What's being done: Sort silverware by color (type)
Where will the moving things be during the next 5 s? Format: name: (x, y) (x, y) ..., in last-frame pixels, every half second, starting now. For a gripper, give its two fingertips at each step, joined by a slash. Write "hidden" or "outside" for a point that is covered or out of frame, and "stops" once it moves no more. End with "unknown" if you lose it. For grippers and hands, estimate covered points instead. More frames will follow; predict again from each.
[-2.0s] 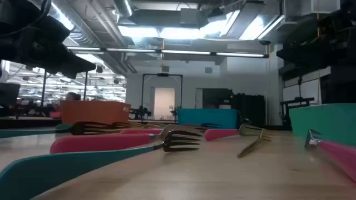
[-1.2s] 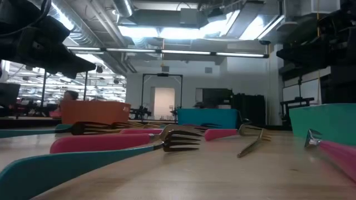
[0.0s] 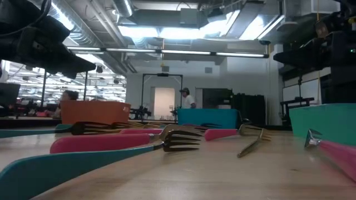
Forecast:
robot's right gripper: (275, 58)/(273, 60) (276, 44)/(274, 49) (279, 4)/(273, 18) (237, 26)/(234, 32) (223, 78)/(218, 78) (232, 113)/(223, 111) (239, 131)/(228, 129) (241, 135)/(229, 132) (238, 139)/(229, 137) (236, 139)/(232, 138) (235, 139)/(234, 139)

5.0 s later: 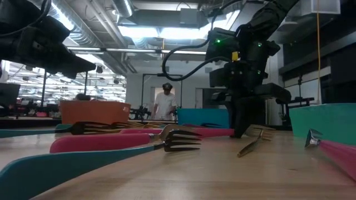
pink-handled silver fork: (231, 132) (231, 129) (257, 111) (283, 92) (302, 86) (311, 99) (316, 107) hidden hidden hidden hidden
robot's left gripper: (95, 68)/(95, 68) (95, 68)/(95, 68) (95, 68)/(95, 68) (95, 68)/(95, 68) (95, 68)/(95, 68) (95, 68)/(95, 68) (97, 68)/(97, 68) (99, 66)/(99, 66) (103, 36)/(101, 32) (127, 34)/(128, 29) (146, 63)/(150, 59)
robot's right gripper: (235, 139)/(234, 139) (236, 132)/(235, 132) (241, 85)/(240, 85) (276, 72)/(276, 72) (298, 91)/(299, 91) (311, 103)/(311, 104) (317, 111)/(317, 111) (317, 111)/(319, 112) (321, 114)/(324, 114) stops

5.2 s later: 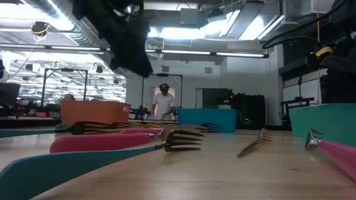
gold fork: (137, 126) (137, 126) (137, 126) (137, 126) (137, 126) (137, 126) (137, 126) (137, 126) (143, 117) (142, 88) (121, 68)
robot's left gripper: (149, 78)/(152, 75) (143, 114)/(147, 113) (143, 124)/(147, 123) (141, 130)/(145, 129) (140, 131)/(144, 130) (139, 135)/(143, 135) (140, 135)/(143, 135) (141, 135)/(142, 135) (143, 127)/(143, 127) (155, 83)/(155, 83) (121, 68)/(121, 68)
robot's right gripper: (322, 114)/(325, 115) (308, 84)/(310, 87) (281, 50)/(281, 55) (270, 30)/(269, 36) (270, 30)/(269, 36) (270, 30)/(268, 36) (270, 30)/(269, 36) (270, 30)/(269, 36) (270, 30)/(269, 37) (268, 31)/(267, 37) (268, 32)/(267, 38)

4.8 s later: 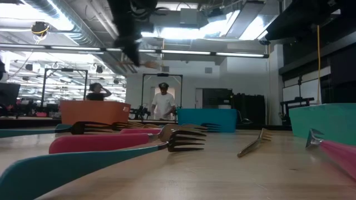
gold fork: (137, 64) (98, 74) (83, 98) hidden hidden hidden hidden hidden hidden hidden hidden
robot's left gripper: (138, 67)/(138, 67) (101, 76)/(101, 76) (85, 101)/(85, 101) (91, 110)/(90, 111) (97, 111)/(96, 111) (97, 111)/(96, 111) (96, 111)/(95, 111) (102, 96)/(100, 97) (114, 84)/(114, 83) (126, 76)/(125, 76) (127, 73)/(126, 72)
robot's right gripper: (268, 32)/(267, 38) (267, 32)/(266, 38) (266, 32)/(266, 38) (266, 32)/(265, 38) (266, 32)/(265, 38) (266, 32)/(265, 38) (266, 32)/(265, 38) (265, 31)/(265, 37) outside (221, 13)/(221, 18) (195, 55)/(195, 57)

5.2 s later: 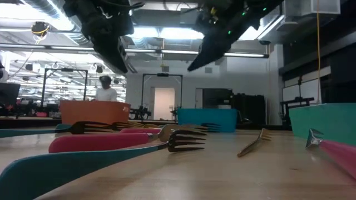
teal-handled dark fork: (191, 128) (191, 128) (191, 128) (191, 128) (193, 128) (194, 127) (192, 118) (193, 89) (198, 82) (202, 89) (201, 103)
robot's right gripper: (189, 70)/(189, 70) (189, 102)/(188, 101) (194, 122)/(192, 121) (196, 132)/(194, 131) (196, 135)/(195, 134) (195, 134)/(195, 134) (195, 124)/(195, 124) (195, 90)/(195, 90) (200, 78)/(200, 78) (203, 94)/(203, 94) (201, 105)/(201, 105)

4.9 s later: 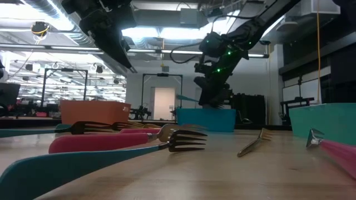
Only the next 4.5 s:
teal-handled dark fork: (201, 102) (203, 106) (204, 108) (204, 108) (203, 109) (203, 114) hidden hidden hidden hidden
robot's left gripper: (130, 68)/(130, 67) (130, 68)/(130, 67) (131, 68)/(130, 67) (130, 68)/(130, 67) (130, 68)/(130, 67) (131, 68)/(130, 67) (131, 68)/(130, 68) (129, 73)/(130, 72) (114, 79)/(115, 78) (105, 86)/(106, 85)
robot's right gripper: (201, 104)/(201, 104) (203, 108)/(204, 108) (205, 109)/(205, 109) (205, 109)/(205, 109) (204, 110)/(204, 110) (205, 117)/(205, 117) (203, 117)/(206, 116) (202, 112)/(206, 112) (203, 90)/(206, 91) (197, 86)/(199, 88)

